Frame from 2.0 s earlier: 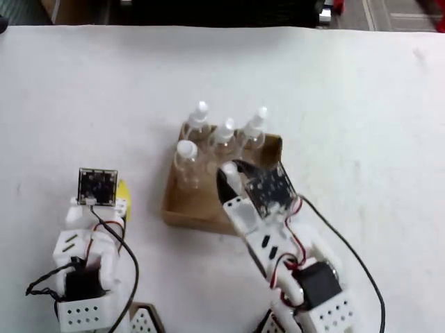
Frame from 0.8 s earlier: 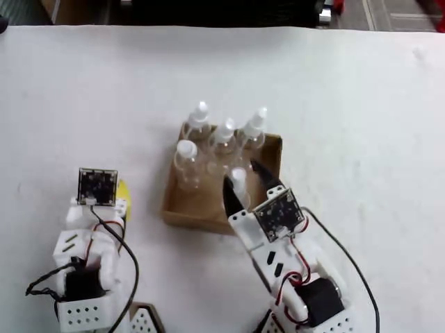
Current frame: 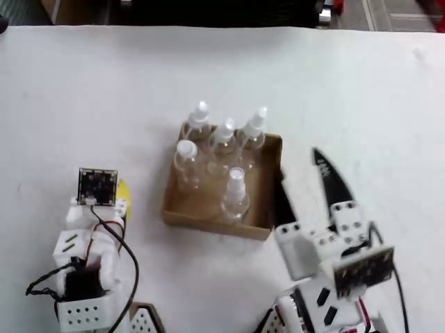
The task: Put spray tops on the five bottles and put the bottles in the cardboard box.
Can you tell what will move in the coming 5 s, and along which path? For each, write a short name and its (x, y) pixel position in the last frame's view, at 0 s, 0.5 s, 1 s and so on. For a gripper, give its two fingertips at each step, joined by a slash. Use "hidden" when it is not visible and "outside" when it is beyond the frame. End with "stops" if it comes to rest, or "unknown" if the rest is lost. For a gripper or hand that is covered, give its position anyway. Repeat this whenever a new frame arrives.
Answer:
right gripper: (279, 169)/(314, 147) (287, 159)/(296, 154) (282, 168)/(291, 165) (279, 178)/(288, 176) (280, 177)/(288, 175) (282, 175)/(289, 174) (282, 173)/(289, 172) (282, 174)/(289, 173) (277, 187)/(285, 185) (280, 185)/(287, 184) (280, 183)/(287, 181)

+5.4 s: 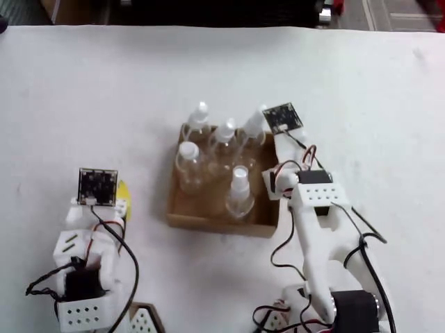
clear spray bottle: (190, 168) (192, 168) (192, 168) (192, 168) (192, 168) (192, 168) (192, 168) (193, 167) (195, 164) (197, 162) (199, 160)
clear spray bottle: (197, 131) (197, 131) (197, 131) (197, 131) (197, 131) (197, 131) (197, 131) (199, 131) (204, 130) (209, 129) (211, 128)
clear spray bottle: (223, 148) (224, 146) (224, 146) (224, 146) (224, 146) (224, 146) (224, 146) (225, 146) (229, 147) (232, 147) (234, 147)
clear spray bottle: (252, 137) (251, 135) (251, 135) (251, 135) (251, 135) (251, 135) (251, 135) (253, 136) (258, 138) (262, 141) (265, 143)
left gripper: (115, 180)/(122, 180) (115, 180)/(122, 180) (115, 180)/(122, 180) (115, 180)/(122, 180) (86, 164)/(108, 167) (56, 197)/(61, 198) (93, 198)/(100, 199) (116, 205)/(123, 206) (121, 211)/(127, 212) (125, 216)/(132, 218) (128, 220)/(134, 222)
right gripper: (280, 182)/(287, 179) (282, 179)/(289, 176) (282, 179)/(289, 176) (284, 176)/(291, 173) (292, 161)/(300, 153) (339, 213)/(347, 212) (307, 202)/(314, 199) (285, 200)/(292, 193) (283, 210)/(290, 204) (282, 220)/(289, 215) (281, 226)/(288, 222)

